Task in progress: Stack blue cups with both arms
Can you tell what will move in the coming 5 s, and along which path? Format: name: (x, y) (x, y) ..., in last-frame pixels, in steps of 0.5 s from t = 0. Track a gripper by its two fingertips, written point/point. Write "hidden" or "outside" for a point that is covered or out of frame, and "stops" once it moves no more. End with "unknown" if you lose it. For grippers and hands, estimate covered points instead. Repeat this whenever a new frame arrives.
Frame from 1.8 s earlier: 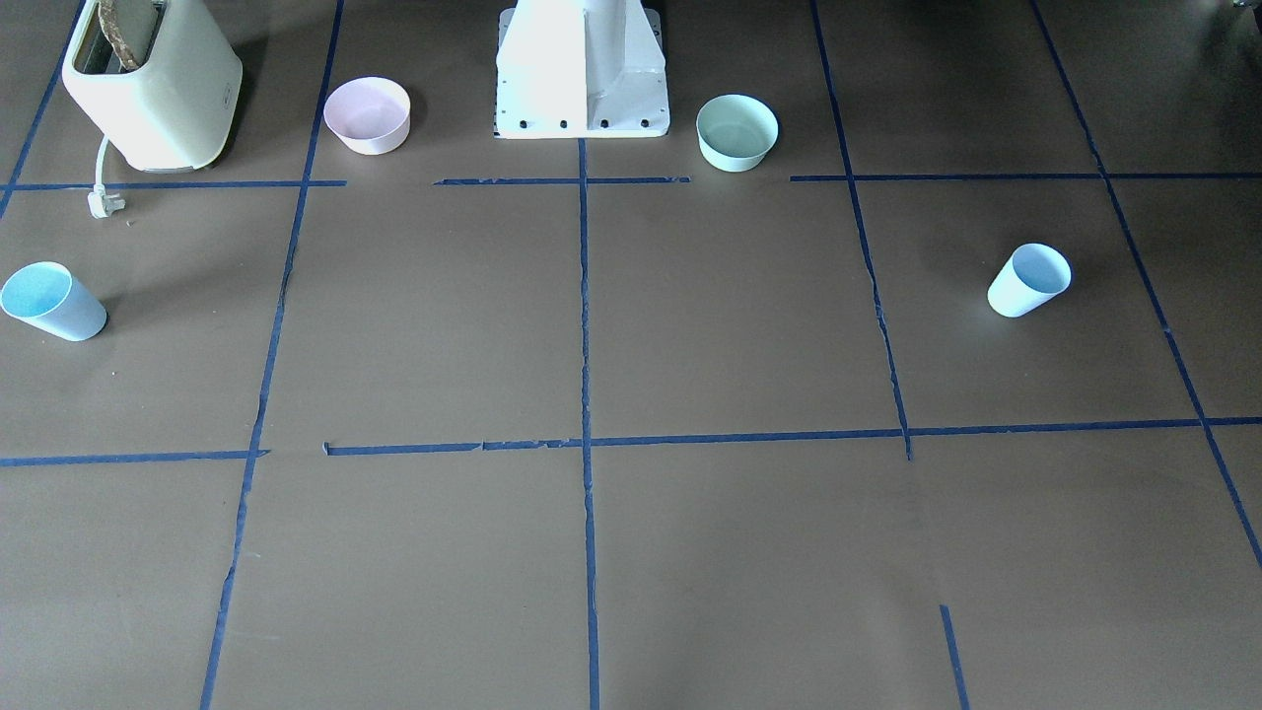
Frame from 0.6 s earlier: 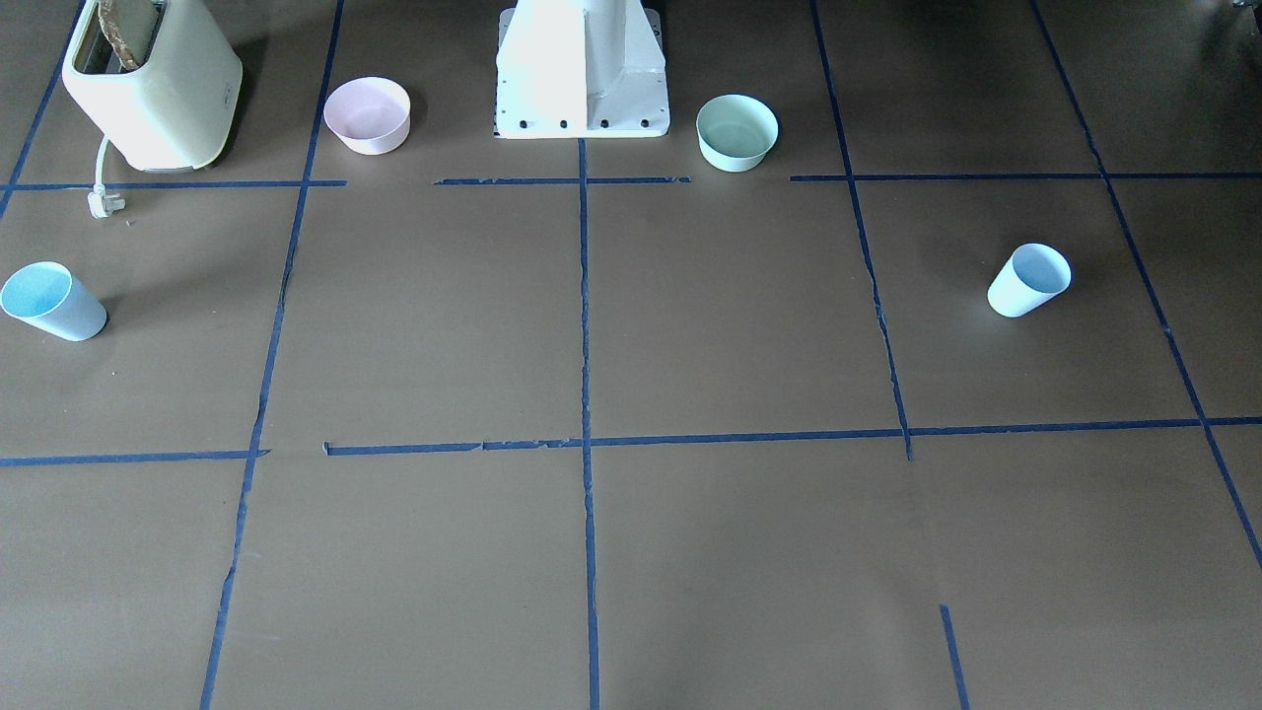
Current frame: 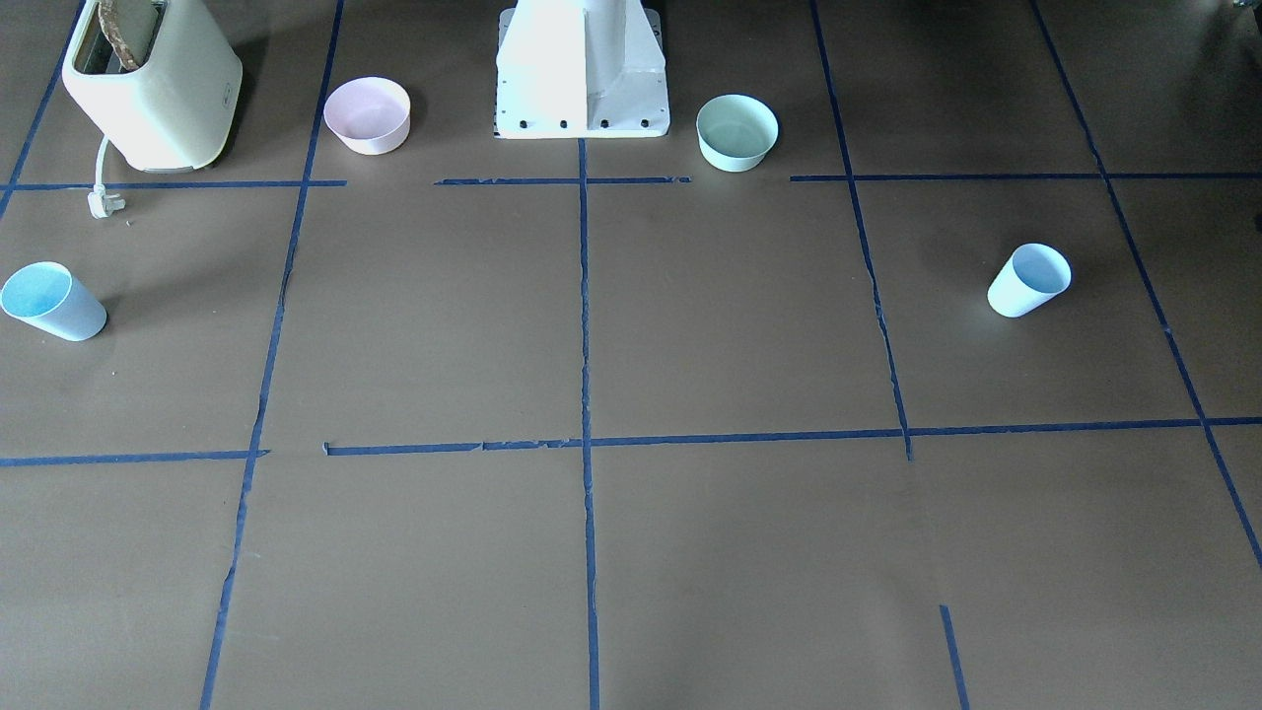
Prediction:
light blue cup: (1029, 280) (1029, 280) (1029, 280) (1029, 280) (1029, 282) (1029, 284) (903, 288) (724, 293) (580, 298) stops
robot's left gripper: outside/(1260, 227) (1174, 239)/(1107, 235) (1116, 250)/(1052, 249) (1105, 262)/(1041, 262) (1095, 276)/(1035, 275) (1064, 286)/(1041, 285) (946, 304)/(944, 304) (671, 293)/(668, 293) (606, 297)/(603, 297) (607, 299)/(604, 300) (616, 292)/(584, 296)

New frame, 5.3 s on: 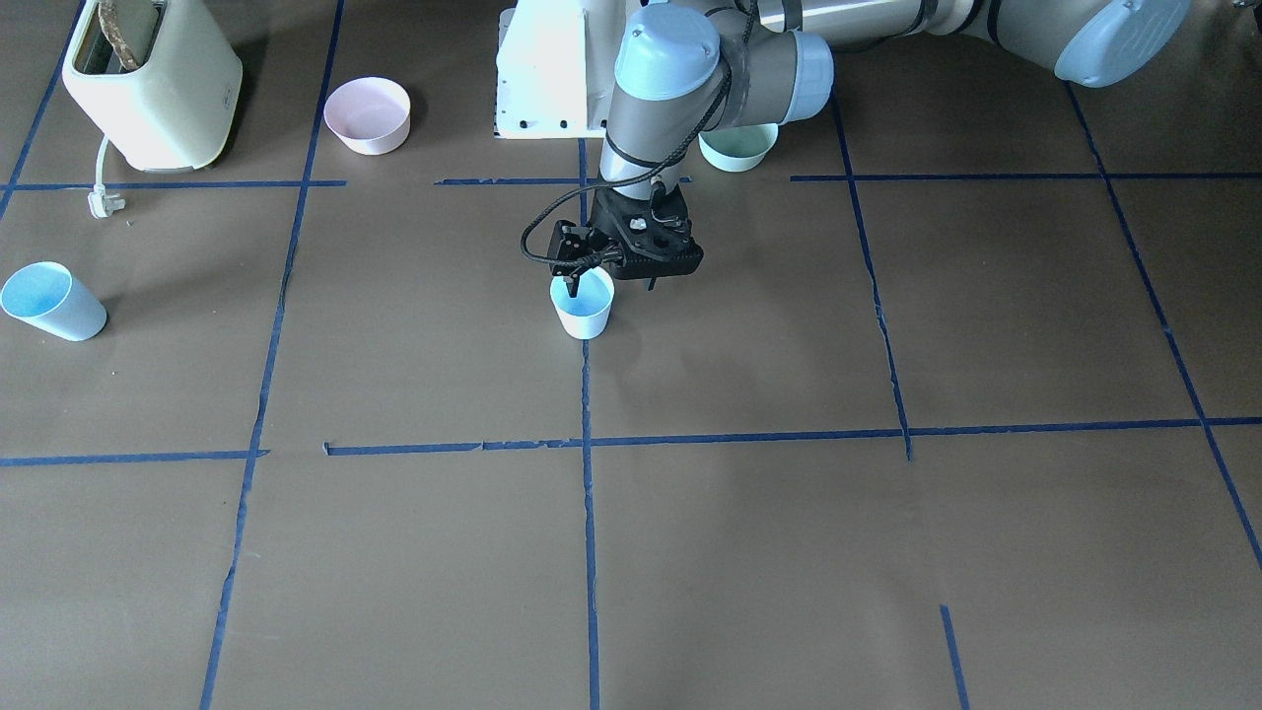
light blue cup: (53, 302) (53, 302) (54, 302) (72, 301) (141, 297) (295, 290) (448, 283) (557, 277) (566, 275) (576, 273) (579, 266)
robot's left gripper: (640, 287)/(577, 292) (654, 285)/(584, 291) (654, 284)/(583, 289) (664, 276)/(592, 280) (687, 260)/(613, 260) (780, 244)/(708, 244) (856, 252)/(784, 253) stops
robot's right gripper: outside (16, 294)/outside (33, 297)/outside (54, 303)/(23, 310) (102, 311)/(99, 312) (293, 320)/(290, 321) (483, 300)/(480, 300) (547, 297)/(545, 297) (555, 295)/(552, 295) (556, 289)/(553, 289) (556, 282)/(554, 282)

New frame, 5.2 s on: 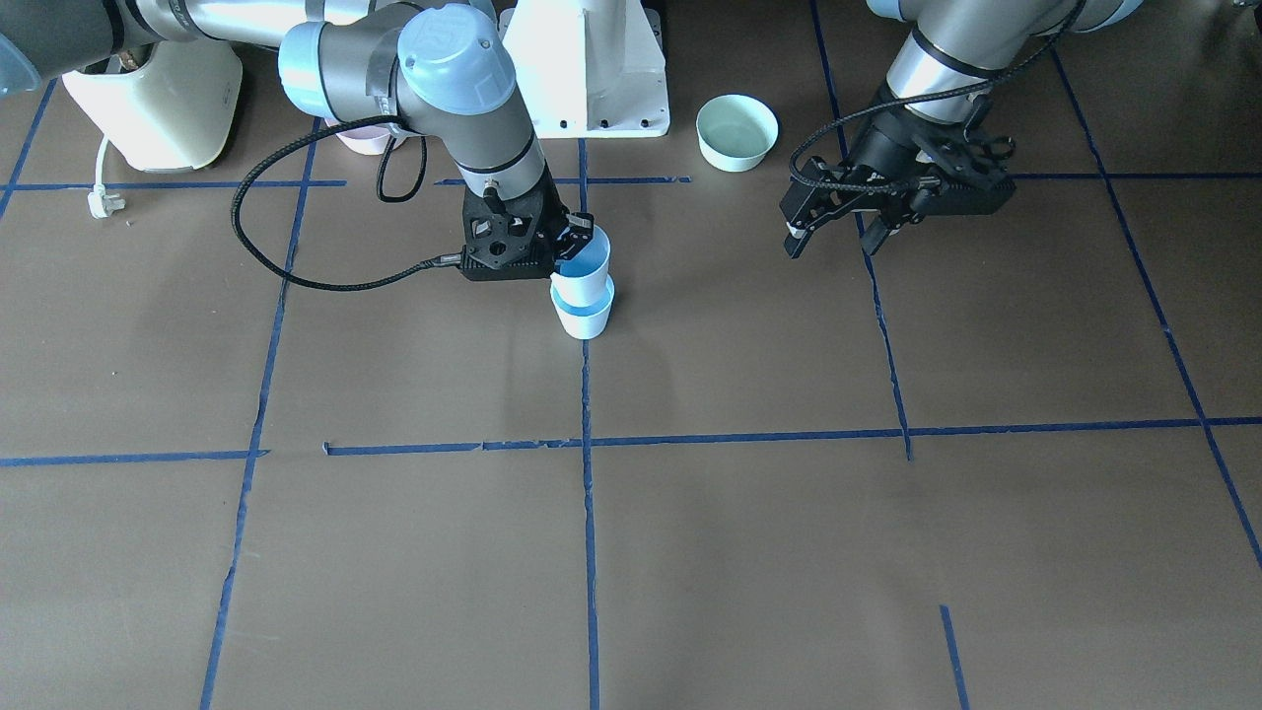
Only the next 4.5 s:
light blue cup: (580, 264) (581, 282) (582, 294) stops
robot's left gripper: (860, 252)/(790, 254) (862, 253)/(792, 256) (934, 266)/(860, 264) (1165, 288)/(1083, 275) outside outside outside outside outside outside
robot's right gripper: (558, 281)/(555, 281) (572, 276)/(537, 277) (431, 269)/(352, 273) (145, 297)/(56, 310) outside outside stops

